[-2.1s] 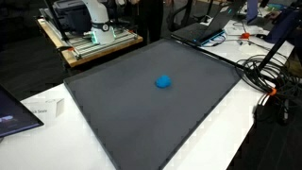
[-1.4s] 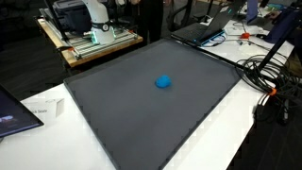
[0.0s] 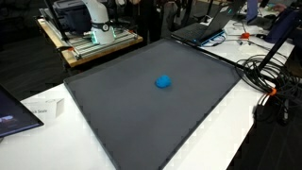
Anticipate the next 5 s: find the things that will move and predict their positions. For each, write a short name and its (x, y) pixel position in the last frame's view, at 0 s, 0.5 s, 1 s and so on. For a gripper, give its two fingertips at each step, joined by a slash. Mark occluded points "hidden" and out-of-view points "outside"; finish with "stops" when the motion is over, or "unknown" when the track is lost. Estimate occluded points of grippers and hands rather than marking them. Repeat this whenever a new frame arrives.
gripper: (161, 18)/(178, 17) (158, 33)/(175, 32) (157, 43)/(173, 41) (156, 51)/(171, 48) (154, 55)/(167, 51) (151, 59)/(162, 52) (148, 61)/(158, 51) (139, 62)/(150, 50) (144, 64)/(155, 50) (151, 67)/(165, 55) (157, 63)/(172, 55)

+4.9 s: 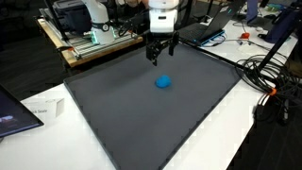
gripper: (155, 65)/(170, 56) (163, 59)/(178, 53) (171, 56)/(186, 53) (177, 52)/(191, 53) (180, 50)/(194, 54) (184, 51)/(197, 56) (176, 58)/(190, 60) (164, 61)/(178, 62) (163, 62)/(177, 62) (156, 79)/(169, 76) (156, 84)/(168, 78)

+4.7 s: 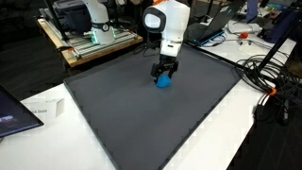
blue dough lump: (163, 82) (163, 82) (163, 82) (163, 80) (164, 77) (164, 72) (165, 59) (171, 41) (179, 22) (175, 15) (170, 13)
gripper: (156, 82)/(169, 79) (157, 84)/(168, 79) (161, 84)/(167, 80) (163, 82)/(165, 80) (163, 80)/(164, 79) (164, 71)/(165, 71) (164, 59)/(165, 59) (170, 41)/(171, 40) (179, 22)/(180, 22) (175, 14)/(178, 13) (168, 14)/(178, 10)

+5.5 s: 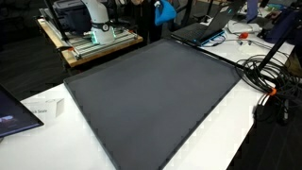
blue dough lump: (165, 13) (162, 14) (160, 15) (156, 42) (149, 83) (152, 83) stops
gripper: (165, 12)/(178, 7) (165, 13)/(178, 9) (161, 15)/(176, 11) (163, 15)/(177, 12) (163, 14)/(177, 12) (162, 14)/(176, 12) (159, 13)/(175, 10) (155, 19)/(176, 13) (151, 32)/(172, 26) (147, 44)/(168, 37) (142, 51)/(162, 43)

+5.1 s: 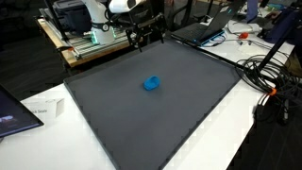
gripper: (141, 51)/(161, 44) (138, 58)/(156, 50) (136, 62)/(152, 53) (133, 64)/(148, 55) (129, 67)/(145, 58) (129, 75)/(147, 65) (134, 80)/(154, 72) (146, 76)/(167, 71) (153, 76)/(172, 73) (156, 74)/(173, 72) (160, 72)/(175, 71)

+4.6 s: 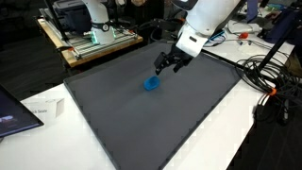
gripper: (157, 74)/(173, 72) (161, 71)/(176, 71) (166, 68)/(179, 71) (170, 66)/(181, 71) (168, 64)/(180, 69) (160, 58)/(172, 63) (152, 56)/(165, 59) (144, 60)/(158, 59) (140, 64)/(154, 61) (140, 66)/(153, 61) (144, 66)/(154, 57)

